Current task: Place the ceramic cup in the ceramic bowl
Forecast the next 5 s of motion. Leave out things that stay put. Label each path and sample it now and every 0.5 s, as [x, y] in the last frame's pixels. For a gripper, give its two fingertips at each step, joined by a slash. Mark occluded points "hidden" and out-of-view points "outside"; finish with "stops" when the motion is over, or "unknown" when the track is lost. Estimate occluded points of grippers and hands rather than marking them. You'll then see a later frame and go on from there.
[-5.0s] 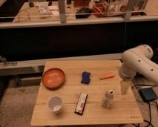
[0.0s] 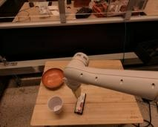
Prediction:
robot's right gripper: [76, 98]/[63, 83] [75, 99]/[61, 84] [74, 100]/[59, 86] [72, 101]/[58, 87] [71, 102]/[56, 89] [71, 102]/[55, 90] [70, 103]/[55, 92] [70, 104]/[54, 93] [70, 105]/[53, 95] [70, 106]/[53, 97] [70, 108]/[53, 99]

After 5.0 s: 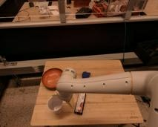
translucent white cup: [55, 105] [56, 104] [56, 102] [56, 101] [57, 100] [57, 99] [57, 98] [58, 97] [58, 95] [58, 94] [59, 93]
robot's right gripper: [70, 108]/[53, 99] [69, 107]/[51, 98] [70, 106]/[52, 98] [70, 106]/[52, 99] [70, 106]/[51, 103] [71, 107]/[52, 104] [71, 108]/[53, 105] [67, 109]/[56, 107] [63, 108]/[61, 107] [65, 104]/[60, 103] [66, 99]/[61, 98]

